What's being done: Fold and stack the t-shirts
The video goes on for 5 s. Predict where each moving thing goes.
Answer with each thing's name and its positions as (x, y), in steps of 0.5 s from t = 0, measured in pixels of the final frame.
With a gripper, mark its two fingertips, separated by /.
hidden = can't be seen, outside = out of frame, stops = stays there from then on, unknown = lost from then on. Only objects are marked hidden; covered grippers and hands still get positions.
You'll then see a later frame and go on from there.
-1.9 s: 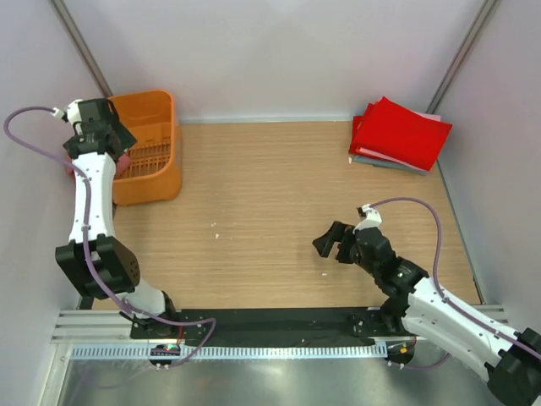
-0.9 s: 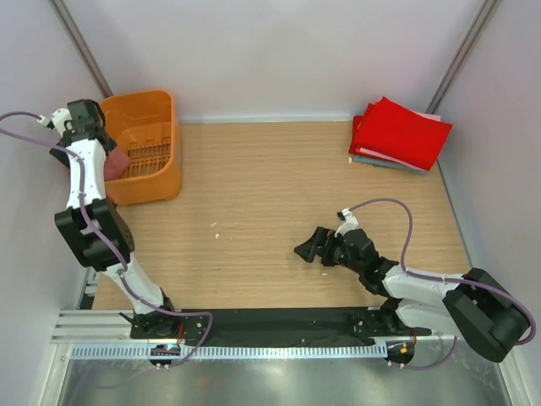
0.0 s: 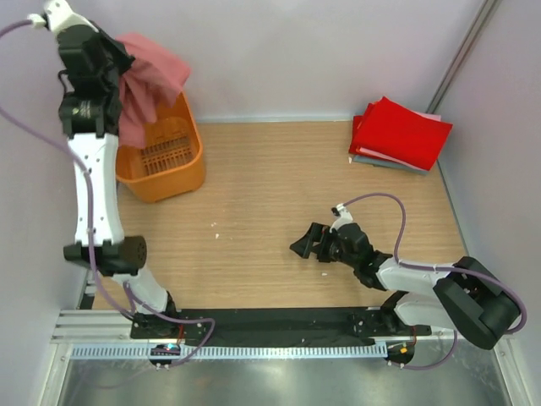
salmon pink t-shirt: (139, 89) (229, 143) (249, 204) (249, 204) (249, 204) (249, 204) (249, 204) (249, 204) (250, 203) (253, 198) (225, 214)
orange plastic basket: (156, 145) (155, 145) (152, 144) (140, 144) (130, 145) stops
robot's left gripper: (118, 44)/(118, 44) (170, 112)/(195, 101) (194, 162)/(217, 148) (224, 156)/(247, 145) (172, 163)/(198, 152) (243, 198)/(263, 203) (255, 210)/(273, 219) (260, 206)/(264, 208) (266, 206)/(266, 206) (218, 118)/(218, 118) (169, 194)/(169, 194)
robot's right gripper: (291, 246)/(311, 248) (311, 230)/(333, 234) (324, 215)/(349, 219) (326, 228)/(353, 231) (321, 230)/(347, 232) (332, 228)/(359, 234) (336, 232)/(363, 240) (336, 233)/(363, 240) (336, 233)/(363, 241) (332, 231)/(360, 238) (294, 201)/(321, 205)

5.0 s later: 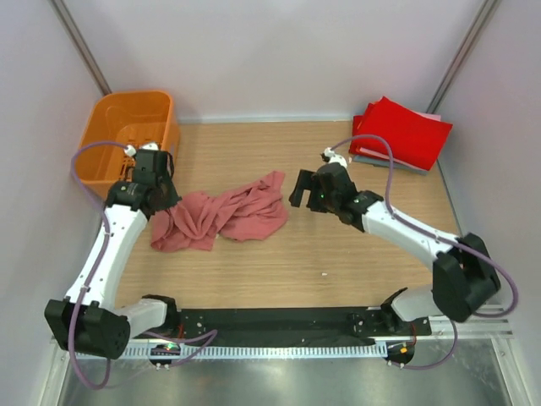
salmon pink t-shirt: (222, 216) (222, 216) (222, 216) (222, 216) (222, 216) (243, 193) (318, 189) (319, 263) (276, 238) (281, 214) (281, 214)
robot's left gripper: (171, 200)/(171, 200) (170, 213)/(170, 213) (170, 216)/(170, 216) (170, 215)/(170, 215) (170, 215)/(170, 215) (165, 186)/(165, 186) (136, 178)/(136, 178) (108, 170)/(108, 170) (177, 147)/(189, 141) (178, 139)/(204, 125) (194, 210)/(219, 198)
robot's right gripper: (291, 198)/(318, 203) (269, 164)/(291, 171) (262, 172)/(282, 178) (260, 170)/(277, 174) (267, 178)/(267, 178) (301, 132)/(301, 132) (504, 150)/(504, 150) (516, 145)/(516, 145) (323, 99)/(334, 101) (309, 118)/(335, 123) (311, 170)/(336, 178)

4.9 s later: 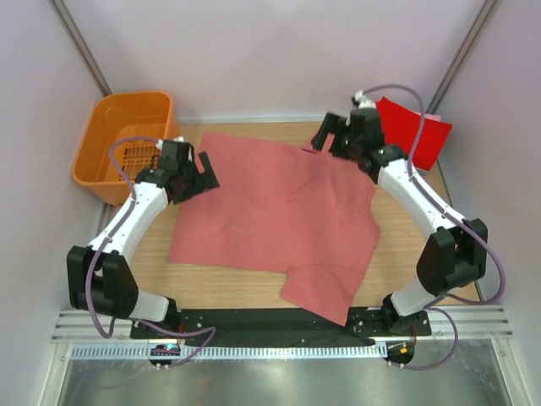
robot's left gripper: (192, 196)/(218, 184) (201, 232)/(225, 220) (200, 257)/(224, 246) (185, 227)/(215, 220) (160, 236)/(189, 230) (159, 235)/(189, 228) (157, 234)/(187, 227) (156, 234)/(186, 226) (156, 234)/(186, 226) (170, 231)/(201, 224) (179, 261)/(202, 240)
robot's right gripper: (312, 141)/(338, 149) (312, 199)/(336, 207) (324, 167)/(348, 177) (310, 139)/(325, 147) (307, 147)/(318, 152) (307, 147)/(316, 151) (307, 146)/(314, 149) (304, 142)/(304, 143) (280, 123)/(292, 130) (313, 83)/(337, 90) (317, 199)/(341, 205)

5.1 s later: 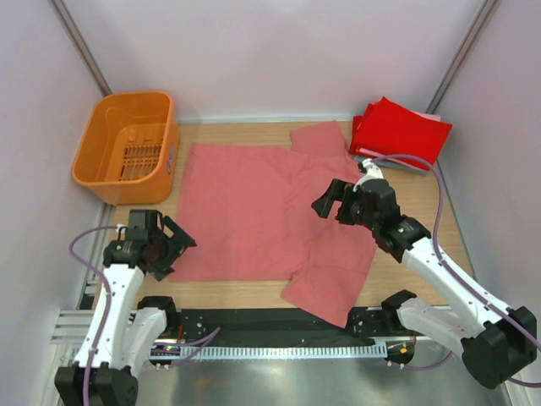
robot's left gripper: (175, 268)/(195, 244) (176, 277)/(192, 254) (175, 285)/(187, 270) (177, 271)/(180, 268) (181, 266)/(181, 266) (185, 265)/(185, 265) (186, 266)/(186, 265) (187, 265)/(187, 265) (192, 265)/(192, 264) (195, 261)/(195, 261) (186, 253)/(187, 253)
robot's right gripper: (314, 204)/(339, 209) (306, 202)/(329, 206) (304, 207)/(327, 210) (305, 210)/(329, 213) (299, 268)/(329, 267) (314, 310)/(337, 303) (318, 318)/(337, 314) (328, 316)/(334, 315) (334, 315)/(334, 315) (335, 304)/(335, 304) (340, 260)/(340, 260)

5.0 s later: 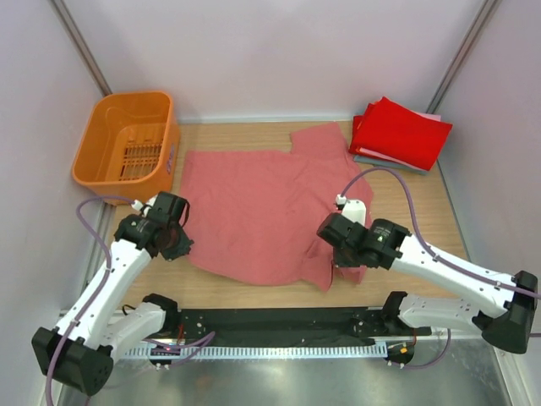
salmon pink t-shirt: (280, 211) (280, 203) (279, 198) (278, 195) stops
robot's left gripper: (186, 252)/(186, 252) (177, 243)/(178, 243) (177, 229)/(177, 229) (178, 225)/(178, 225) (177, 221)/(177, 221) (175, 217)/(176, 217) (170, 208)/(186, 204) (182, 244)/(200, 232) (178, 248)/(195, 234) (175, 247)/(189, 234) (181, 236)/(182, 235)
robot's right gripper: (340, 258)/(340, 258) (340, 223)/(340, 223) (339, 208)/(339, 208) (335, 194)/(336, 194) (333, 181)/(334, 181) (332, 182)/(332, 182) (328, 171)/(354, 165) (354, 196)/(381, 207) (362, 220)/(380, 234) (359, 223)/(372, 233) (366, 233)/(366, 233)

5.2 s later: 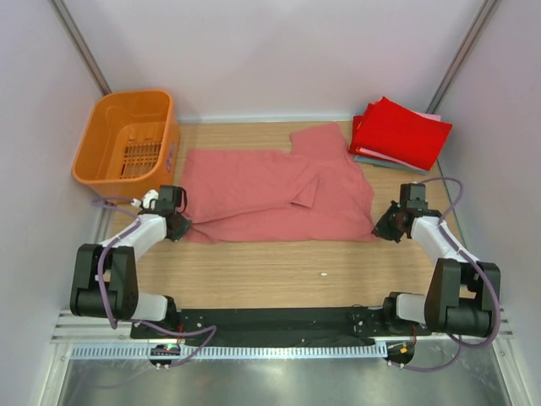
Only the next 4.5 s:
salmon pink t-shirt: (279, 193) (282, 199) (282, 206) stops
robot's left gripper: (182, 233)/(182, 233) (182, 246)/(182, 245) (174, 244)/(185, 231) (180, 238)/(188, 230) (181, 231)/(189, 223) (178, 212)/(192, 202) (163, 221)/(182, 212) (161, 221)/(181, 213) stops
robot's right gripper: (375, 232)/(375, 233) (388, 233)/(388, 233) (386, 215)/(405, 238) (353, 201)/(375, 217) (347, 201)/(368, 216) (315, 206)/(332, 213) (313, 210)/(322, 213) (315, 212)/(325, 216) (313, 216)/(321, 219) (311, 208)/(312, 209)

